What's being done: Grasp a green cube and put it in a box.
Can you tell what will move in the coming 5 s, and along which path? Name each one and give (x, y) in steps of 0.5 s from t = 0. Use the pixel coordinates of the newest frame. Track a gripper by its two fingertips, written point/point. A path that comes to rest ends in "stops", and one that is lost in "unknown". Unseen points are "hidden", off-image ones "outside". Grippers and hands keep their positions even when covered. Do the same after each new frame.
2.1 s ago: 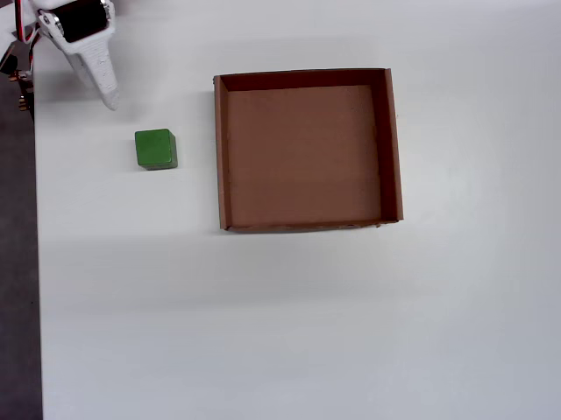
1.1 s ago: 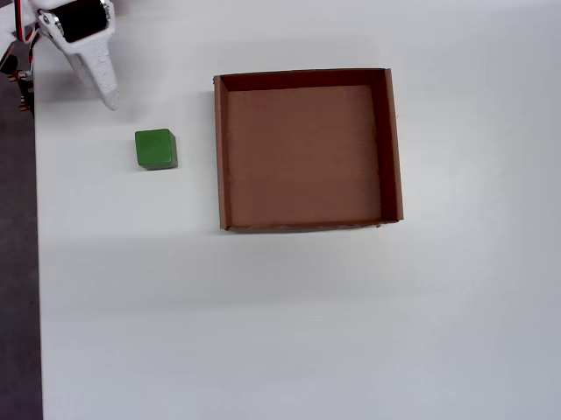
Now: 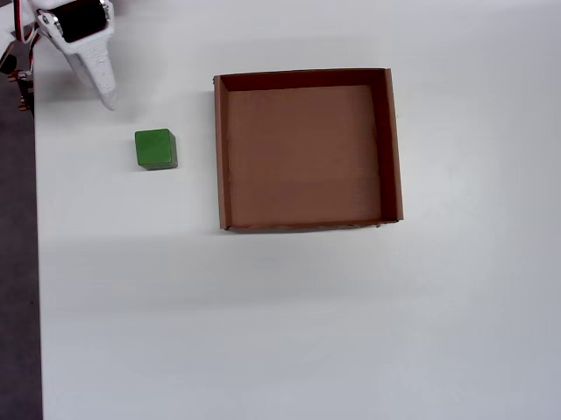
gripper: (92, 77)/(96, 89) (92, 103)/(99, 113) (112, 115)/(125, 121) (119, 126)/(134, 132) (128, 138)/(149, 145) (132, 139)/(164, 150) (123, 141)/(157, 152) (126, 156)/(160, 167) (135, 156)/(167, 165) (136, 158)/(158, 164) (137, 158)/(154, 162)

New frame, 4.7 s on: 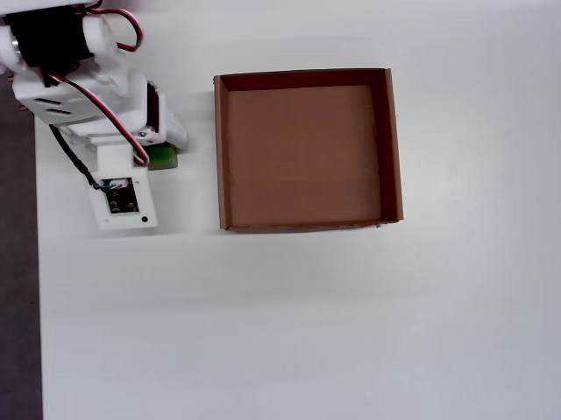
green cube: (156, 150) (156, 150) (155, 147) (158, 142) (173, 133) (210, 120) (258, 107) (275, 107) stops
gripper: (137, 159)/(157, 164) (137, 158)/(151, 161) (137, 159)/(147, 161) (136, 145)/(146, 148) (147, 145)/(158, 147) (199, 142)/(211, 141) (252, 125)/(263, 122) (269, 130)/(279, 127) (263, 126)/(273, 123) (265, 127)/(275, 123) (261, 124)/(278, 118)

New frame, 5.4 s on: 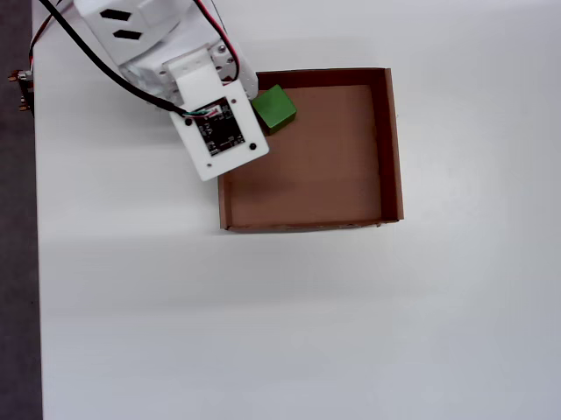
gripper: (216, 126)/(236, 123) (124, 108)/(143, 113) (106, 78)/(121, 86) (97, 71)/(111, 79) stops

